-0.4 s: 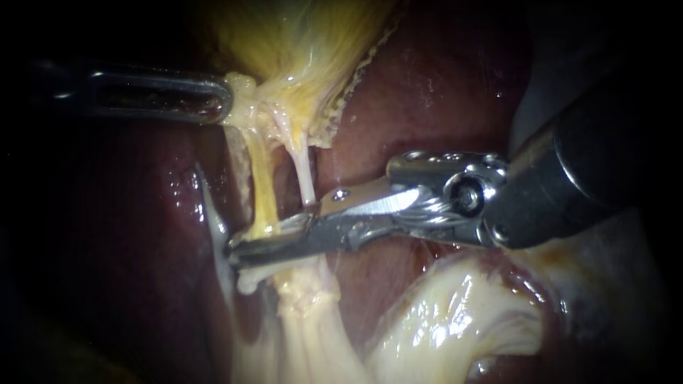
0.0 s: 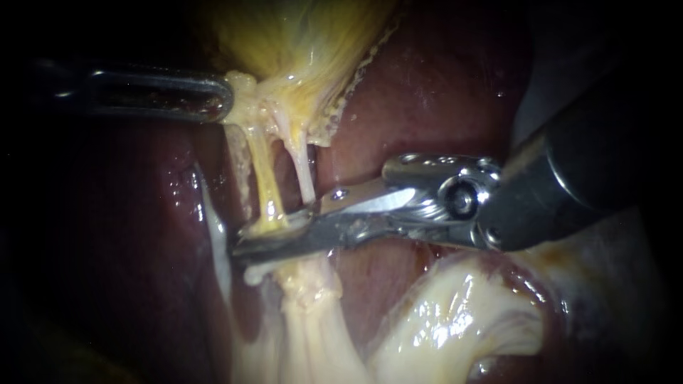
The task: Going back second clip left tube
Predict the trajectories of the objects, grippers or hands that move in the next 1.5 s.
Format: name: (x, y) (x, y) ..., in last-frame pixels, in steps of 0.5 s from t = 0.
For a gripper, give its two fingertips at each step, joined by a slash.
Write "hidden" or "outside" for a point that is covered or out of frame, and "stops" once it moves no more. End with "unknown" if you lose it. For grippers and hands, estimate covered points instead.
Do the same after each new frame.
left gripper: (235, 95)/(232, 107) (235, 94)/(232, 106) (232, 93)/(228, 105) (250, 103)/(246, 115)
right gripper: (241, 233)/(235, 257) (289, 198)/(261, 251) (362, 191)/(360, 266) (397, 186)/(397, 265)

